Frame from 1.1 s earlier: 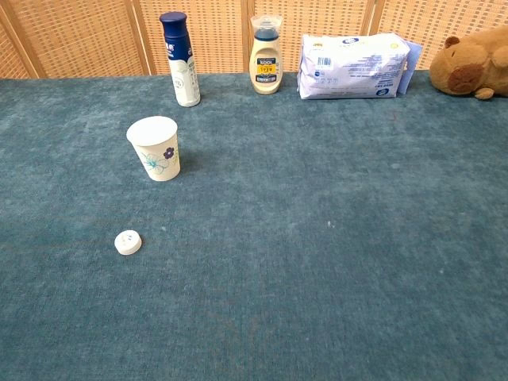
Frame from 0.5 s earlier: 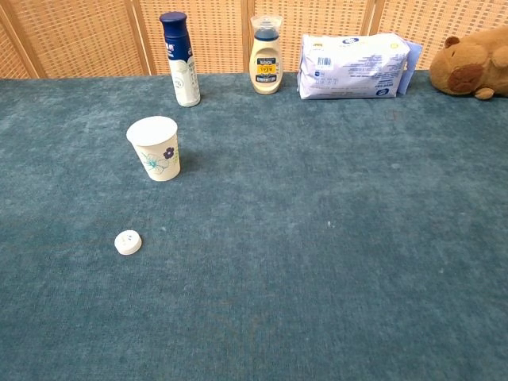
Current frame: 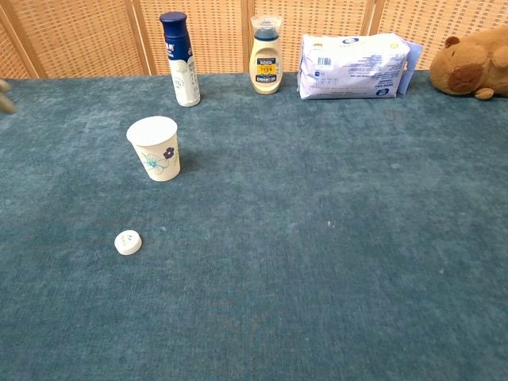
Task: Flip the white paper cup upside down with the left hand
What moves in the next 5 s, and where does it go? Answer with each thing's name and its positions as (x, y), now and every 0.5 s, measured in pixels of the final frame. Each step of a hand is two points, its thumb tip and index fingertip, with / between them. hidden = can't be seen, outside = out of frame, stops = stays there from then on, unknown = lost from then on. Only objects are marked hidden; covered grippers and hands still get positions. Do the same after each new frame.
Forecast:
white floral paper cup: (156, 148) (156, 148) (156, 148) (154, 148) (152, 148) (142, 149) (144, 143) (167, 155) (151, 181) (148, 186) (147, 189)
five-fingered robot hand: (0, 194)/(14, 111) (56, 173)/(112, 106) (115, 163)/(160, 104) (136, 160)/(173, 115) (146, 160)/(174, 132) (137, 158)/(159, 138) (136, 149)/(157, 127) (158, 162)/(176, 134) (140, 179)/(176, 138) (134, 182)/(178, 141) (144, 204)/(187, 161)

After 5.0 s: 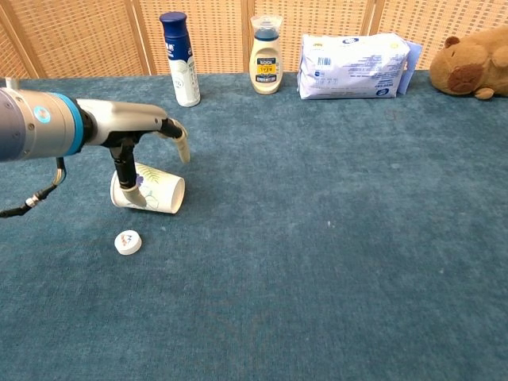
white floral paper cup: (147, 189) (147, 189) (141, 192) (148, 172) (146, 164) (135, 183) (132, 206) (131, 217) (116, 222) stops
five-fingered robot hand: (144, 204)/(187, 161) (150, 213)/(185, 178) (148, 209)/(175, 180) (156, 184)/(179, 151) (154, 168)/(173, 130) (140, 186)/(161, 144) (136, 213)/(155, 167) (134, 230)/(156, 179) (106, 222)/(136, 136) (34, 202)/(78, 98) outside

